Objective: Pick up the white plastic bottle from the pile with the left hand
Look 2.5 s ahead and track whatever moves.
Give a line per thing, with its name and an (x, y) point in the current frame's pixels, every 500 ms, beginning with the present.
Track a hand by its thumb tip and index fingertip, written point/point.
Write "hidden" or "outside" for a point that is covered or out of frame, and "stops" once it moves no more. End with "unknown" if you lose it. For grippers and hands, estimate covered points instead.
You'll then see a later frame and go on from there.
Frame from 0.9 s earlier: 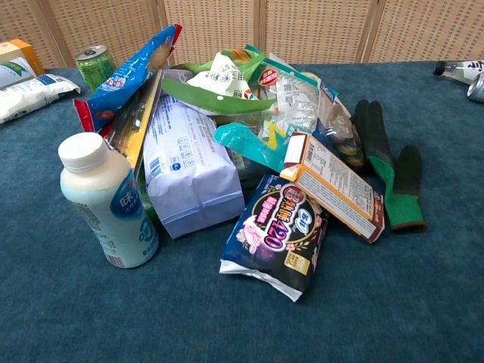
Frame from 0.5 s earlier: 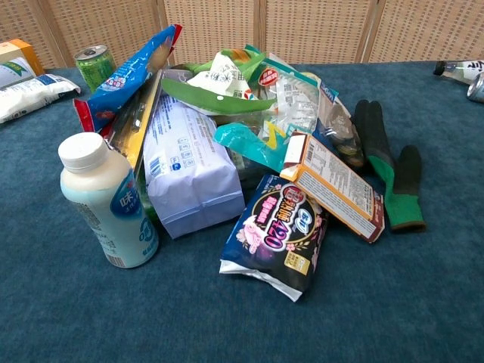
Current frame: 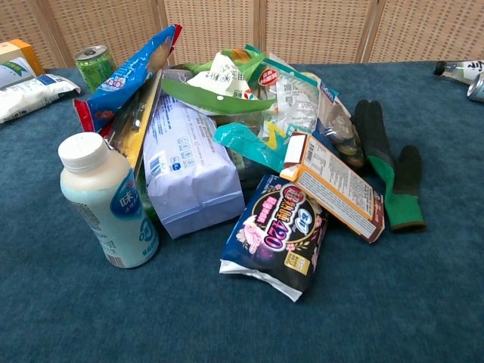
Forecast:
white plastic bottle: (110, 203) (110, 203) (110, 202) (110, 197) (74, 119) (34, 23)
blue snack bag: (129, 79) (129, 79) (129, 79) (131, 78) (125, 85) (83, 121)
green drink can: (98, 71) (98, 71) (98, 71) (98, 71) (88, 74) (72, 98)
yellow blister card package: (138, 125) (138, 125) (138, 125) (140, 125) (136, 124) (119, 141)
left robot hand: outside (24, 227)/(85, 104) (84, 227)/(115, 119) (111, 207)/(123, 141) (76, 125)/(83, 65) outside

